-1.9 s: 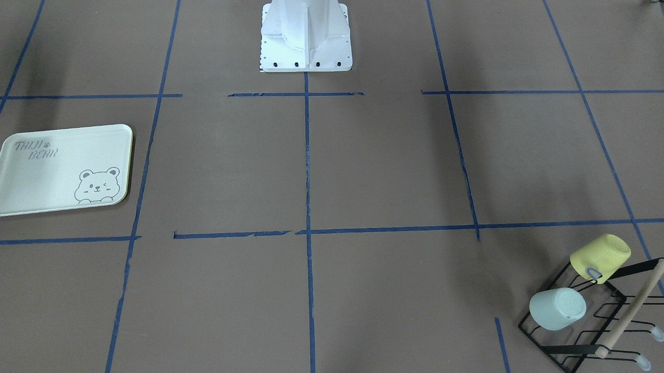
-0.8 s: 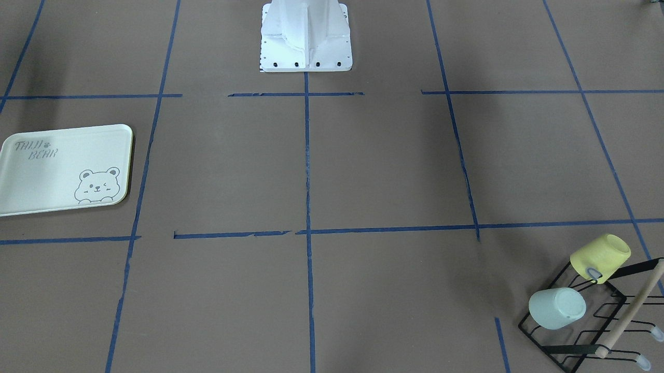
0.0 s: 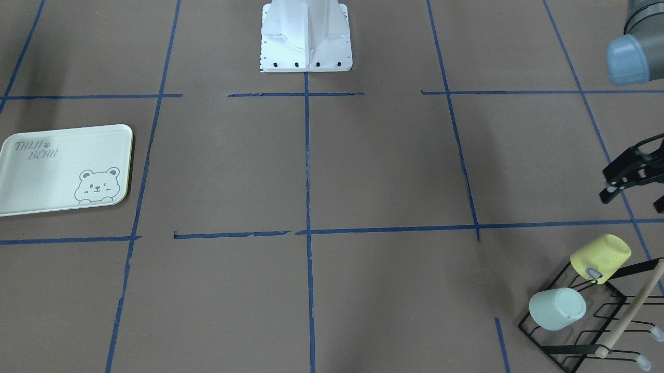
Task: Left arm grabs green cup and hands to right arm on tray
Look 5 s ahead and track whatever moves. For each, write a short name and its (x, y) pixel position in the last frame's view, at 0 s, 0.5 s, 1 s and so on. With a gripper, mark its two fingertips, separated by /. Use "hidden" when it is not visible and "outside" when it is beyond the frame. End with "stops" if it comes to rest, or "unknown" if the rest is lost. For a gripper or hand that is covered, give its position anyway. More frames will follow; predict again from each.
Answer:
pale green cup: (557, 309) (557, 309) (557, 309) (557, 309) (561, 310) (567, 309) (580, 304) (575, 290) (535, 261) (483, 223) (424, 181)
robot's left gripper: (662, 205)/(612, 196) (599, 258)/(548, 254) (589, 291)/(541, 289) (588, 305)/(540, 303) (589, 306)/(542, 304) (581, 308)/(547, 307) (593, 307)/(558, 306) (615, 286)/(580, 283) (570, 252)/(543, 253) (490, 227)/(469, 228) (423, 173)/(407, 170)
robot's right gripper: outside outside outside outside outside outside outside outside outside outside (43, 97)/(18, 118)

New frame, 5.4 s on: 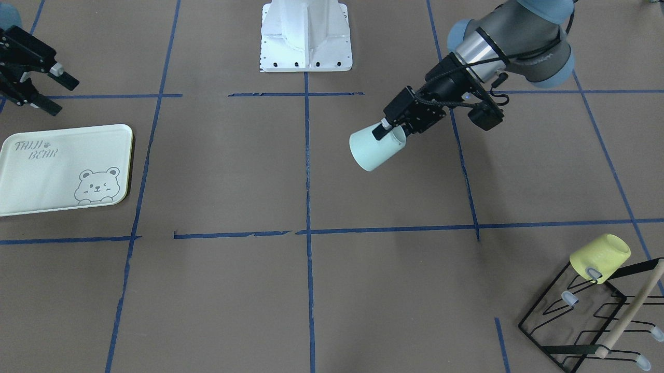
pale green cup: (377, 146) (348, 101) (319, 56) (296, 21) (292, 23) (289, 25) stops
robot's left gripper: (376, 126)/(361, 120) (343, 80)/(332, 67) (323, 45)/(316, 25) (304, 28)/(299, 6) (299, 31)/(294, 10) (298, 34)/(293, 13) (298, 34)/(293, 14) (298, 35)/(293, 14) (298, 34)/(293, 13) (298, 35)/(293, 12) (304, 47)/(298, 19)
robot's right gripper: (99, 69)/(86, 97) (142, 27)/(143, 64) outside/(208, 36) outside/(239, 30) outside/(258, 33) outside/(266, 28) outside/(273, 27) outside/(286, 25) (290, 8)/(290, 15) stops

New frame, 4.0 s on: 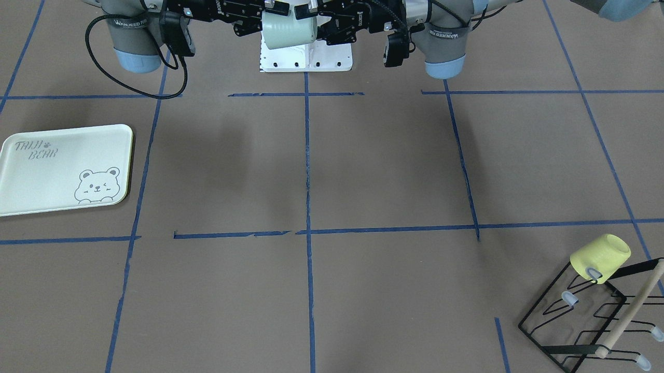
pale green cup: (289, 25) (288, 26) (287, 26) (278, 35) (242, 73) (206, 111) (144, 133) (56, 135) (48, 144) (40, 154) (32, 163)
robot's left gripper: (298, 34)/(293, 13) (299, 35)/(293, 12) (305, 49)/(298, 20) (328, 111)/(321, 91) (381, 177)/(363, 171) (450, 192)/(417, 194) (537, 159)/(491, 157) (652, 140)/(602, 134) outside/(652, 100) outside/(658, 83) outside/(658, 83)
robot's right gripper: (290, 8)/(290, 15) (290, 8)/(290, 11) (290, 9)/(290, 10) (288, 18)/(288, 20) (273, 72)/(273, 73) (225, 122)/(223, 123) (149, 123)/(147, 123) (54, 129)/(52, 129) (7, 134)/(5, 134) (13, 147)/(11, 147) (48, 161)/(45, 161)

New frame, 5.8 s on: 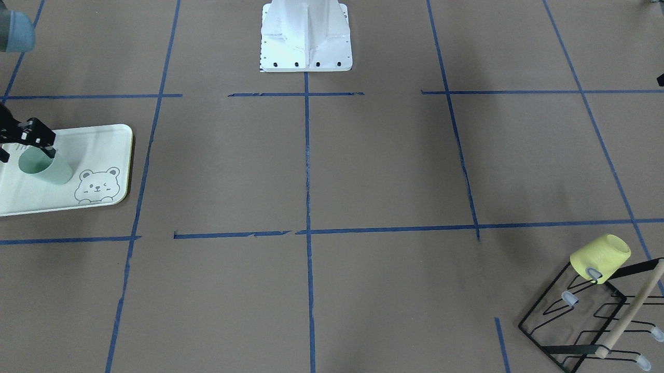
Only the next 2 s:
robot's right gripper: (49, 154)/(6, 158) outside outside outside outside

